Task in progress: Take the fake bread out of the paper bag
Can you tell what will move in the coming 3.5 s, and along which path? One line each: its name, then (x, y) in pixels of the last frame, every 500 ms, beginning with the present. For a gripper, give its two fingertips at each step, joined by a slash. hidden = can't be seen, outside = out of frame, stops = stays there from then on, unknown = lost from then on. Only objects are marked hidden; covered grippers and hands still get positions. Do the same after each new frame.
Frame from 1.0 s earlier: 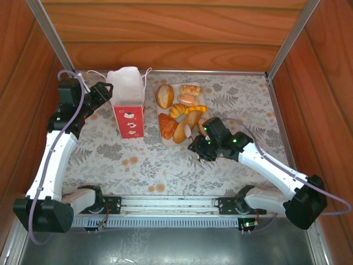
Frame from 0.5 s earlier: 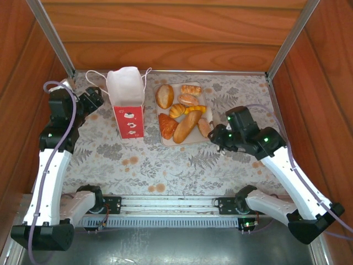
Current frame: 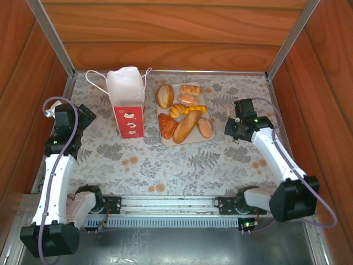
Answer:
metal serving tongs: (232, 123) (231, 118) (229, 115) stops
robot's left gripper: (69, 124)/(86, 109) (75, 131)/(91, 118) (73, 127)/(90, 114) (73, 126)/(90, 114) (72, 123)/(92, 115) (80, 123)/(100, 119) (89, 123)/(108, 121) (89, 116)/(108, 114)
robot's right gripper: (228, 129)/(237, 132) (229, 126)/(237, 129) (223, 121)/(233, 124) (219, 121)/(236, 124) (232, 117)/(250, 123) (233, 121)/(252, 126) (230, 116)/(249, 119) (226, 115)/(244, 117)

